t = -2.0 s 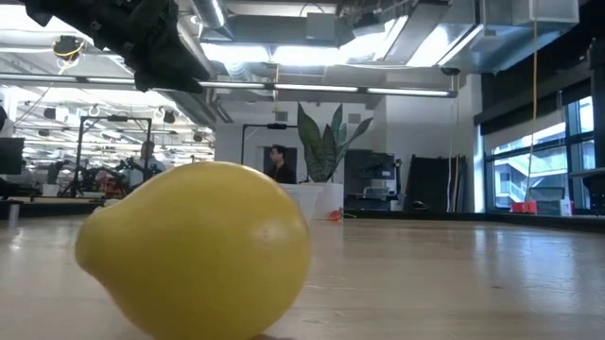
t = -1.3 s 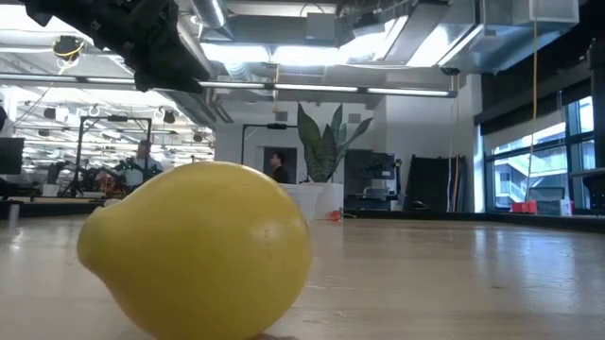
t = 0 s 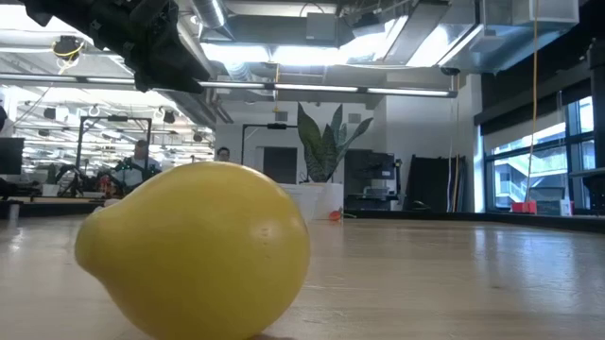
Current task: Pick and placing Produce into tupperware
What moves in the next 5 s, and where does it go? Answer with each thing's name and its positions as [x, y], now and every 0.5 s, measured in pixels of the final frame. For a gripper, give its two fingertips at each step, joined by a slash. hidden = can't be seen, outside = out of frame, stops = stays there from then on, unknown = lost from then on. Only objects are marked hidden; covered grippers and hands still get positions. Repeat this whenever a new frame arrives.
round red fruit: hidden [448, 22] [327, 2] [309, 58] [290, 115] [275, 160] [275, 160] [275, 160] [276, 161] [276, 161] hidden
robot's right gripper: outside [422, 28]/[436, 55] outside/[317, 18] [256, 126]/[270, 139] [256, 163]/[272, 175] [256, 164]/[274, 177] [256, 164]/[274, 177] [255, 163]/[273, 176] [257, 164]/[276, 177] [257, 164]/[277, 178] [256, 154]/[286, 175]

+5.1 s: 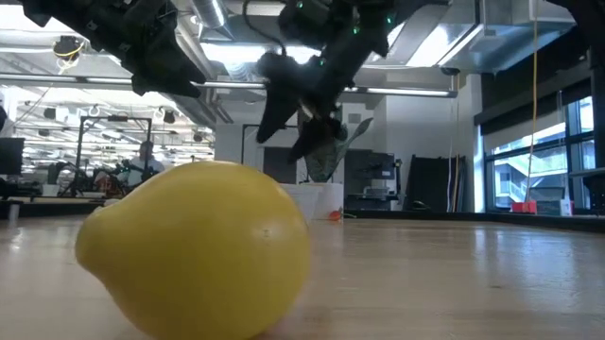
small red pepper with green stem: [336, 215] [336, 215] [336, 215] [336, 215] [336, 215] [336, 215] [336, 215] [336, 215] [332, 215] [321, 198] [296, 141]
robot's right gripper: [259, 141]/[287, 162] [300, 109]/[318, 116] [346, 165]/[356, 164] [344, 195]/[361, 193] [324, 194]/[346, 195] [324, 194]/[349, 194] [328, 213]/[353, 211] [328, 225]/[349, 223] [336, 226]/[342, 225] [335, 222]/[335, 222] [295, 129]/[295, 129]

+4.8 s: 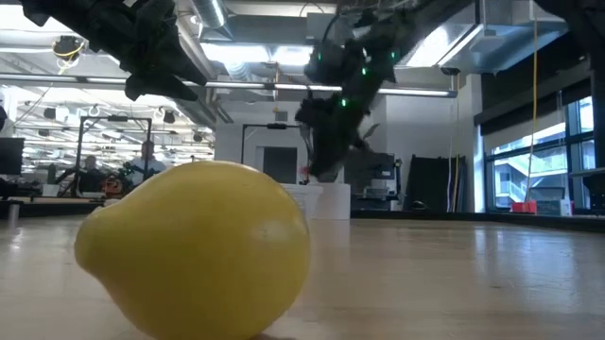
small red pepper with green stem: [308, 171] [277, 96] [281, 139] [286, 181] hidden hidden hidden hidden hidden hidden hidden
robot's left gripper: [198, 99]/[205, 85] [196, 101]/[204, 87] [194, 104]/[201, 91] [194, 104]/[201, 91] [194, 104]/[201, 91] [194, 104]/[201, 91] [198, 98]/[205, 85] [226, 60]/[225, 46] [277, 22]/[278, 14] [253, 76]/[234, 69] [248, 168]/[226, 170]
robot's right gripper: [314, 176]/[314, 176] [288, 106]/[288, 106] [279, 161]/[279, 161] [284, 201]/[284, 201] [281, 200]/[282, 200] [282, 134]/[289, 143] [345, 46]/[346, 65] [402, 80]/[406, 96] [413, 90]/[418, 105] stops

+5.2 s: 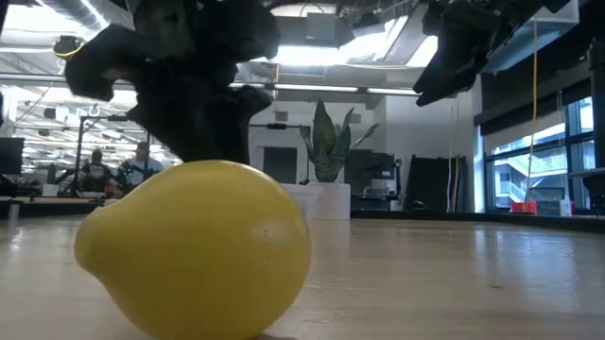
robot's left gripper: [246, 182]/[221, 186] [257, 181]/[235, 183] [255, 182]/[232, 185] [255, 185]/[225, 188] [253, 187]/[222, 189] [256, 216]/[229, 228] [253, 230]/[225, 245] [251, 231]/[229, 242] [251, 231]/[237, 239] [261, 204]/[254, 204] [282, 86]/[289, 80]

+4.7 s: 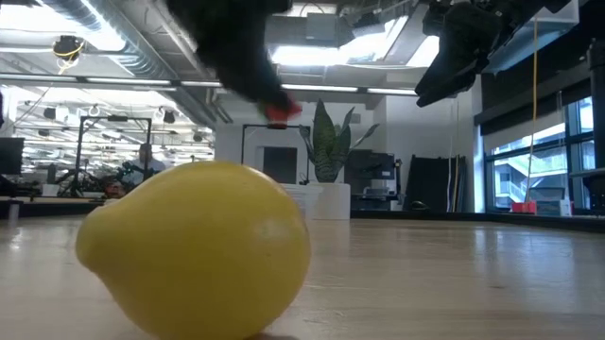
red strawberry: [281, 110] [266, 124] hidden hidden hidden hidden hidden hidden hidden hidden hidden
robot's left gripper: [285, 122]/[286, 117] [264, 121]/[274, 117] [253, 176]/[263, 176] [253, 176]/[266, 174] [281, 158]/[297, 135] outside outside outside outside [215, 81]/outside [214, 136]/[320, 9]

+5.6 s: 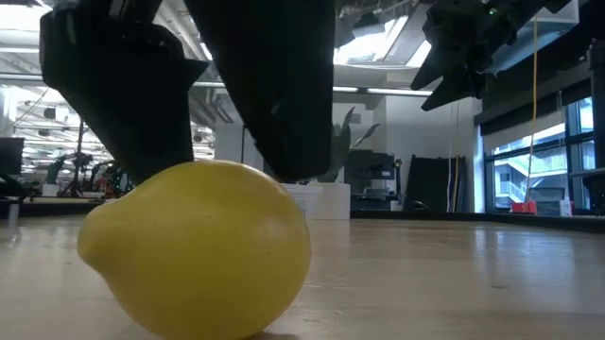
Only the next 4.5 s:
yellow lemon: [199, 251] [207, 249] [216, 247] [180, 253] [177, 249] [209, 203] [248, 147] [278, 111] [267, 155] [262, 196]
robot's left gripper: [186, 220]/[298, 182] [147, 289]/[245, 314] [185, 281]/[239, 310] [175, 286]/[203, 324] [178, 289]/[199, 315] [211, 162]/[232, 146] [247, 56]/[264, 51] [279, 129]/[294, 127] [255, 193]/[270, 193] [255, 193]/[272, 194]
robot's right gripper: [412, 89]/[422, 109] [413, 90]/[423, 110] [414, 90]/[424, 110] [414, 90]/[424, 111] [414, 90]/[424, 111] [415, 92]/[426, 112] [420, 97]/[431, 116] stops

